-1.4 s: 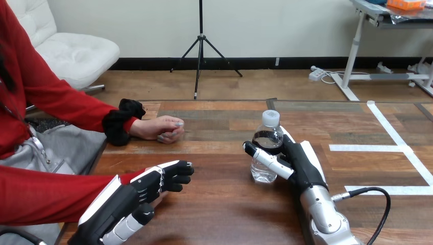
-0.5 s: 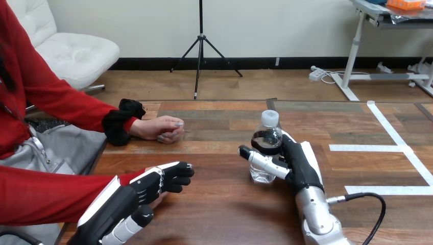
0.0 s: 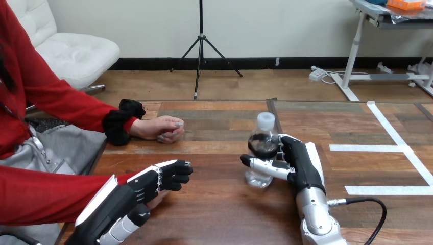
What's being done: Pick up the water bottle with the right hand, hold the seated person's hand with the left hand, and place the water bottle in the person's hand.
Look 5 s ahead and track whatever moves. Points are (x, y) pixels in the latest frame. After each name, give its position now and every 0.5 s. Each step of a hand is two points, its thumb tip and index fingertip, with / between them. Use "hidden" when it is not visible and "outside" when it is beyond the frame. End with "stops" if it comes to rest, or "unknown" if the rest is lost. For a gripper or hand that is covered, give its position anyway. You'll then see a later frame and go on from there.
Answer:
clear water bottle with black band: (262, 151) (266, 153) (269, 156) (272, 158) (273, 159) (269, 157) (266, 154) (262, 149) (263, 144) (266, 141) (273, 139)
left robot hand: (145, 208)/(190, 165) (143, 205)/(189, 163) (141, 202)/(188, 160) (139, 199)/(187, 158) (141, 197)/(185, 155) (141, 192)/(172, 140) (144, 190)/(158, 125) (159, 194)/(145, 113) (152, 200)/(137, 114) (143, 207)/(128, 119) (130, 215)/(119, 129)
right robot hand: (242, 158)/(265, 137) (244, 157)/(263, 140) (246, 156)/(260, 143) (248, 156)/(258, 146) (248, 157)/(258, 147) (245, 156)/(257, 145) (242, 154)/(256, 142) (239, 150)/(256, 136) (239, 147)/(258, 130) (242, 144)/(262, 125) (248, 143)/(269, 122)

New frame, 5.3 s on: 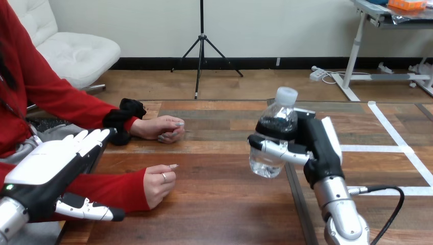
clear water bottle with black band: (274, 134) (278, 125) (281, 117) (284, 112) (285, 105) (285, 97) (283, 88) (282, 79) (282, 76) (282, 75) (283, 73)
left robot hand: (124, 215)/(114, 131) (123, 216)/(120, 136) (122, 219)/(124, 146) (122, 222)/(125, 159) (126, 223)/(128, 166) (130, 222)/(131, 170) (132, 218)/(132, 170) (135, 214)/(132, 170) (137, 213)/(135, 169) (140, 212)/(137, 168) (142, 211)/(139, 167)
right robot hand: (249, 139)/(271, 118) (252, 130)/(276, 108) (254, 123)/(280, 99) (255, 118)/(284, 94) (256, 112)/(285, 87) (254, 105)/(286, 78) (251, 97)/(286, 69) (248, 88)/(286, 59) (247, 86)/(286, 56) (247, 86)/(286, 54) (246, 85)/(287, 51)
human hand, with ring on the left: (178, 166)/(173, 174) (178, 166)/(173, 174) (177, 166)/(173, 174) (178, 166)/(173, 174) (178, 166)/(173, 174) (178, 166)/(174, 174) (179, 167)/(175, 175) (180, 168)/(176, 175) (183, 170)/(178, 177) (186, 173)/(180, 178) (188, 174)/(182, 179)

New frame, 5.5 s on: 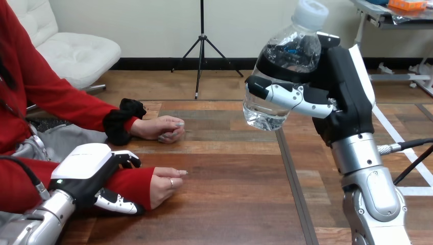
clear water bottle with black band: (284, 68) (285, 68) (284, 72) (283, 74) (284, 72) (286, 69) (287, 67) (284, 69) (274, 79) (262, 91) (245, 102)
left robot hand: (143, 210)/(139, 165) (143, 210)/(139, 164) (144, 208)/(140, 162) (145, 205)/(139, 157) (145, 201)/(137, 151) (145, 197)/(139, 151) (143, 189)/(143, 155) (142, 190)/(143, 157) (144, 193)/(144, 158) (145, 196)/(145, 161) (150, 201)/(151, 163)
right robot hand: (247, 81)/(290, 45) (247, 81)/(290, 45) (247, 84)/(289, 49) (248, 86)/(289, 52) (248, 85)/(290, 50) (248, 82)/(292, 47) (249, 81)/(293, 45) (247, 82)/(290, 47) (239, 91)/(279, 56) (230, 101)/(267, 69) (214, 114)/(248, 78)
human hand, with ring on the left: (187, 173)/(181, 179) (187, 173)/(181, 179) (186, 174)/(174, 168) (183, 166)/(167, 154) (181, 151)/(165, 143) (184, 151)/(169, 143) (190, 160)/(175, 150) (190, 159)/(176, 151) (188, 161)/(175, 153) (188, 164)/(175, 155) (189, 170)/(180, 160)

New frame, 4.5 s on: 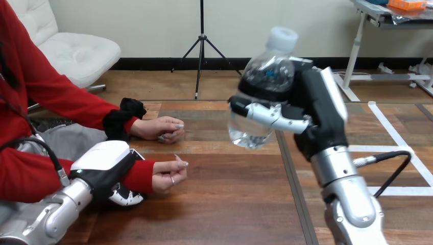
clear water bottle with black band: (262, 91) (245, 102) (228, 111) (214, 116) (207, 122) (204, 130) (207, 135) (210, 136) (211, 139) (212, 145) (212, 151)
left robot hand: (145, 196)/(145, 161) (150, 201)/(151, 163) (157, 205)/(158, 165) (166, 211)/(165, 169) (169, 213)/(169, 173) (173, 212)/(174, 174) (174, 211)/(173, 171) (173, 211)/(172, 171) (173, 211)/(172, 170) (177, 208)/(175, 166) (180, 206)/(178, 163)
right robot hand: (230, 101)/(267, 69) (214, 114)/(248, 78) (198, 124)/(231, 86) (185, 129)/(217, 91) (179, 135)/(209, 97) (177, 142)/(206, 106) (180, 146)/(209, 113) (183, 147)/(212, 115) (182, 149)/(213, 118) (182, 154)/(215, 123) (183, 158)/(216, 129)
human hand, with ring on the left: (188, 164)/(175, 155) (189, 170)/(180, 160) (189, 173)/(193, 175) (185, 167)/(214, 199) (178, 180)/(216, 206) (177, 190)/(223, 204) (177, 185)/(224, 199) (182, 182)/(222, 198) (187, 182)/(223, 197) (196, 187)/(226, 192) (204, 192)/(229, 186)

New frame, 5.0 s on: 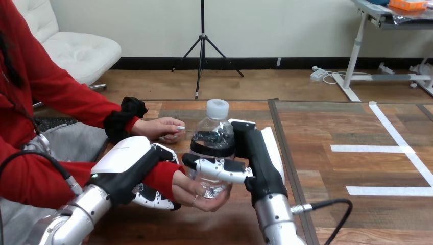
clear water bottle with black band: (212, 151) (209, 158) (206, 164) (202, 169) (198, 171) (197, 171) (204, 165) (216, 162) (218, 161) (217, 158) (210, 140)
left robot hand: (180, 206)/(178, 163) (177, 202)/(181, 158) (174, 198)/(183, 153) (172, 196)/(185, 149) (170, 195)/(185, 148) (170, 195)/(186, 147) (176, 195)/(188, 144) (188, 196)/(195, 138) (193, 202)/(196, 138) (193, 206)/(196, 138) (199, 201)/(195, 135)
right robot hand: (183, 158)/(216, 129) (179, 166)/(214, 133) (174, 175)/(211, 138) (170, 180)/(208, 141) (165, 183)/(204, 143) (164, 185)/(202, 143) (167, 181)/(202, 140) (174, 171)/(197, 130) (177, 166)/(195, 125) (181, 164)/(198, 121) (190, 161)/(208, 116)
human hand, with ring on the left: (204, 192)/(229, 186) (195, 202)/(226, 195) (186, 213)/(223, 204) (175, 219)/(218, 216) (164, 218)/(208, 230) (162, 216)/(209, 241) (170, 211)/(220, 240) (190, 203)/(235, 222) (195, 204)/(236, 217) (194, 205)/(231, 210) (197, 198)/(228, 195)

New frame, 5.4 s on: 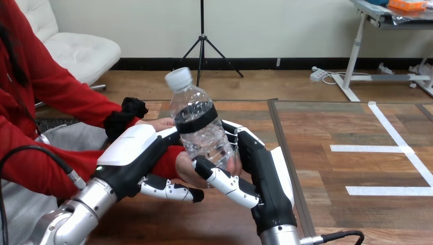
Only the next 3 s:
clear water bottle with black band: (200, 124) (211, 136) (223, 149) (224, 157) (221, 167) (216, 173) (212, 171)
left robot hand: (203, 196)/(191, 130) (204, 199)/(195, 127) (205, 203)/(198, 124) (208, 208)/(202, 126) (211, 211)/(204, 130) (212, 211)/(205, 132) (214, 210)/(208, 130)
right robot hand: (195, 160)/(208, 124) (197, 159)/(211, 123) (199, 159)/(214, 122) (205, 155)/(223, 114) (217, 149)/(237, 104) (229, 145)/(252, 100) (237, 145)/(260, 96)
human hand, with ring on the left: (206, 184)/(232, 162) (211, 191)/(234, 174) (217, 198)/(236, 186) (218, 204)/(235, 189) (215, 209)/(234, 188) (208, 211)/(228, 189) (201, 207)/(221, 191)

